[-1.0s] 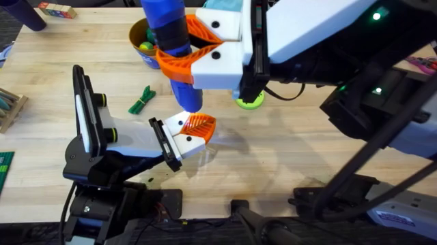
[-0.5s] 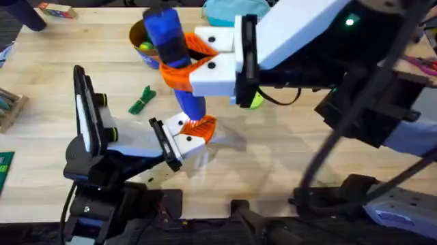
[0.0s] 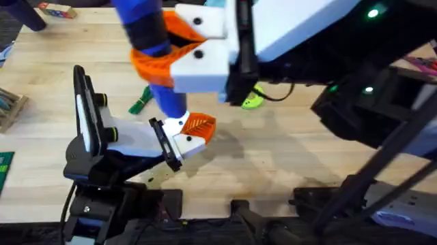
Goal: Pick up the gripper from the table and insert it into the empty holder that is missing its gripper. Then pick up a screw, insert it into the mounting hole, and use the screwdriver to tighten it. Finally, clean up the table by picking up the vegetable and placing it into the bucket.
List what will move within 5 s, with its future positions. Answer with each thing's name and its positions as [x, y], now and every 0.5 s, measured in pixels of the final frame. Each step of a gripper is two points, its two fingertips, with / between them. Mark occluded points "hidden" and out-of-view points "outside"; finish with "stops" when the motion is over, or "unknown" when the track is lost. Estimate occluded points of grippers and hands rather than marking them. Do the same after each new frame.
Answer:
blue electric screwdriver: [150, 45] [148, 52] [147, 51] [149, 53] [149, 56] [145, 56] [145, 51] [153, 41] [151, 45] [150, 50] [149, 53]
robot's right gripper: [139, 40]/[139, 38] [136, 53]/[136, 52] [138, 47]/[139, 46] [138, 48]/[138, 47] [139, 51]/[139, 50] [136, 52]/[136, 51] [134, 48]/[134, 47] [139, 38]/[139, 37] [137, 46]/[137, 44] [138, 48]/[138, 47] [138, 49]/[139, 48]

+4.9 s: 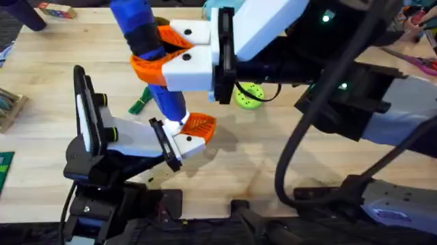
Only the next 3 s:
blue electric screwdriver: [149, 53] [148, 55] [147, 56] [149, 57] [155, 57] [156, 56] [192, 27]
robot's right gripper: [138, 49]/[139, 48] [137, 51]/[138, 50] [137, 51]/[137, 50] [142, 52]/[142, 51] [144, 56]/[144, 55] [144, 51]/[144, 50] [179, 8]/[180, 8]

